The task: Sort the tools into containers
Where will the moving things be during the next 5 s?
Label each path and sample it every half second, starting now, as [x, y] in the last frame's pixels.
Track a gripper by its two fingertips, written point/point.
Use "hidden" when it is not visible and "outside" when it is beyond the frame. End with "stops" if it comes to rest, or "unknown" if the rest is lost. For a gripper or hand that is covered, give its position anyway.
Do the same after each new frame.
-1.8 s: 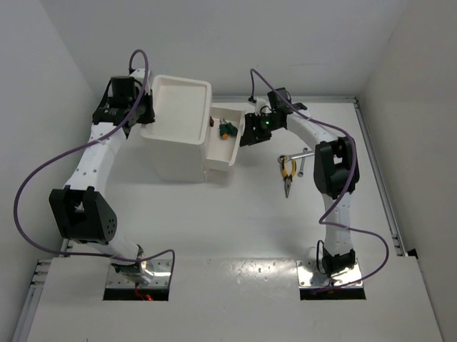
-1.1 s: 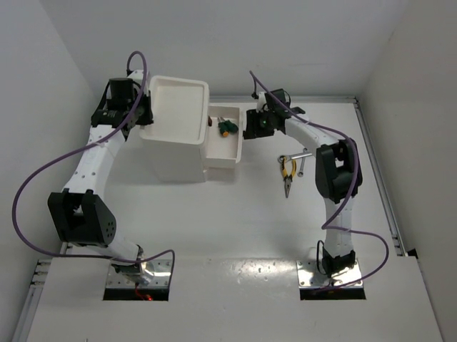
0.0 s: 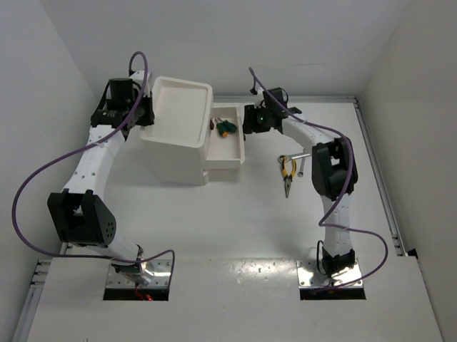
white drawer with brown handle: [218, 138] [199, 140] [187, 140] stops
white drawer with brown handle: [181, 125] [181, 127] [183, 128] [183, 128] [183, 128] [184, 128] [184, 128] [190, 129] [210, 130] [220, 132] [224, 133]
stubby green screwdriver with orange cap: [221, 128] [212, 132] hidden hidden hidden hidden hidden hidden hidden hidden hidden
stubby green screwdriver: [228, 125] [216, 133] hidden hidden hidden hidden hidden hidden hidden hidden hidden
robot's left gripper: [152, 116]/[155, 116] [151, 116]/[155, 116] [153, 116]/[157, 117] [154, 117]/[157, 117] [155, 117]/[158, 117] [155, 117]/[158, 117] [155, 117]/[158, 117] [154, 117]/[158, 117] [154, 117]/[157, 117] [153, 117]/[157, 117] [149, 111]/[166, 111]
robot's right gripper: [240, 132]/[249, 131] [227, 147]/[235, 145] [212, 147]/[221, 145] [221, 142]/[231, 140] [221, 134]/[224, 125] [218, 136]/[221, 126] [212, 133]/[214, 126] [215, 132]/[215, 131] [240, 134]/[240, 133] [256, 138]/[259, 133] [262, 141]/[267, 134]

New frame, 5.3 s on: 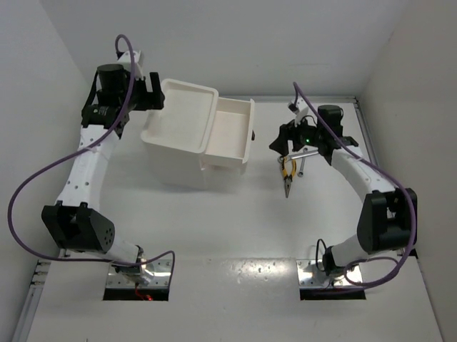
yellow-handled pliers: [288, 176] [288, 176] [288, 176] [288, 176] [288, 176] [288, 174] [286, 137] [257, 103] [238, 110] [228, 128] [228, 128]
robot's left gripper: [139, 95]/[163, 96] [94, 72]/[127, 66] [97, 83]/[129, 77] [94, 84]/[126, 78] [99, 85]/[129, 80] [100, 86]/[130, 81] [105, 94]/[134, 89] [106, 96]/[135, 91] [108, 100]/[137, 95] [109, 101]/[137, 96] [127, 102]/[152, 102]
robot's right gripper: [270, 145]/[283, 137] [291, 161]/[301, 162] [288, 172]/[297, 174] [287, 166]/[295, 168] [289, 168]/[297, 170] [292, 173]/[292, 173] [298, 149]/[299, 150] [265, 94]/[266, 94] [243, 108]/[244, 109] [234, 101]/[240, 107] [273, 92]/[279, 95]

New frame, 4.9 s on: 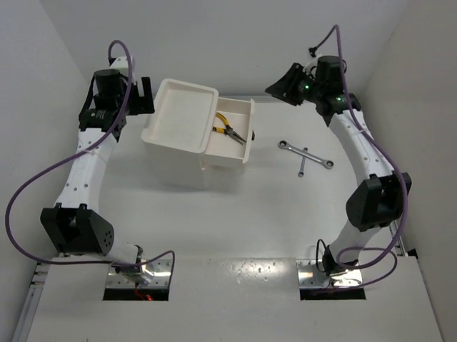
white drawer with brown handle: [224, 133] [224, 133] [224, 133] [222, 134] [208, 132] [192, 129] [186, 128] stops
yellow-handled pliers: [228, 128] [228, 128] [227, 130] [227, 130] [214, 130] hidden hidden hidden hidden hidden hidden
robot's left gripper: [124, 101]/[151, 100] [141, 108]/[156, 109] [154, 111]/[155, 111] [154, 111]/[157, 112] [155, 111]/[157, 112] [155, 112]/[158, 112] [156, 112]/[159, 113] [159, 113]/[163, 113] [158, 114]/[177, 116] [146, 80]/[171, 82] [137, 78]/[163, 80]
robot's right gripper: [266, 90]/[272, 94] [277, 124]/[284, 126] [262, 138]/[271, 138] [251, 137]/[260, 137] [238, 135]/[246, 134] [221, 132]/[229, 130] [214, 131]/[224, 128] [225, 130]/[238, 127] [274, 135]/[290, 131] [295, 147]/[311, 144] [298, 153]/[312, 148]

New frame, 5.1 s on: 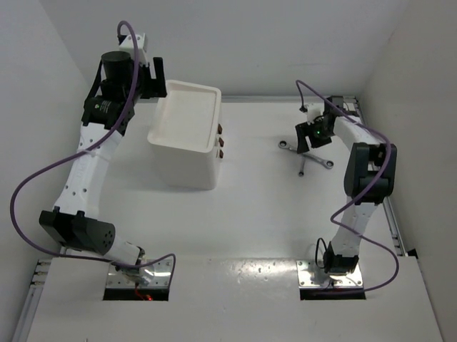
large silver wrench: [306, 155] [306, 155] [306, 155] [306, 153] [297, 159] [277, 121] [222, 79] [194, 94] [189, 113] [186, 117] [186, 118]
robot's left gripper: [137, 79]/[163, 80] [135, 81]/[161, 83] [137, 83]/[162, 84] [137, 84]/[162, 86] [141, 97]/[166, 98] [139, 97]/[164, 97] [119, 99]/[146, 93] [109, 103]/[136, 95] [108, 106]/[135, 98] [108, 109]/[135, 101] [107, 103]/[134, 95]
robot's right gripper: [299, 152]/[313, 147] [308, 160]/[318, 152] [308, 163]/[317, 155] [311, 158]/[311, 158] [301, 165]/[302, 164] [279, 131]/[280, 132] [221, 88]/[222, 88] [194, 102]/[195, 103] [191, 119]/[192, 119] [183, 112]/[190, 115] [266, 70]/[280, 70]

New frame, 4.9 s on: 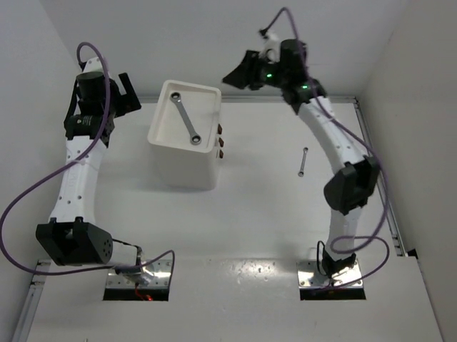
small silver wrench: [303, 162] [303, 162] [303, 162] [303, 162] [302, 162] [299, 160] [286, 145] [243, 104] [206, 98] [188, 112] [181, 120]
robot's left gripper: [107, 105]/[134, 97] [109, 103]/[136, 97] [108, 106]/[135, 99] [106, 107]/[134, 100] [105, 108]/[132, 101] [103, 109]/[131, 102] [106, 112]/[133, 105] [116, 105]/[142, 99] [117, 105]/[144, 100] [113, 108]/[141, 103] [112, 109]/[140, 104]
robot's right gripper: [224, 80]/[232, 80] [303, 156]/[312, 159] [301, 154]/[309, 156] [301, 161]/[309, 163] [301, 161]/[308, 163] [302, 162]/[303, 162] [289, 157]/[290, 157] [244, 99]/[244, 99] [204, 97]/[205, 97] [193, 110]/[194, 110] [193, 106]/[201, 104]

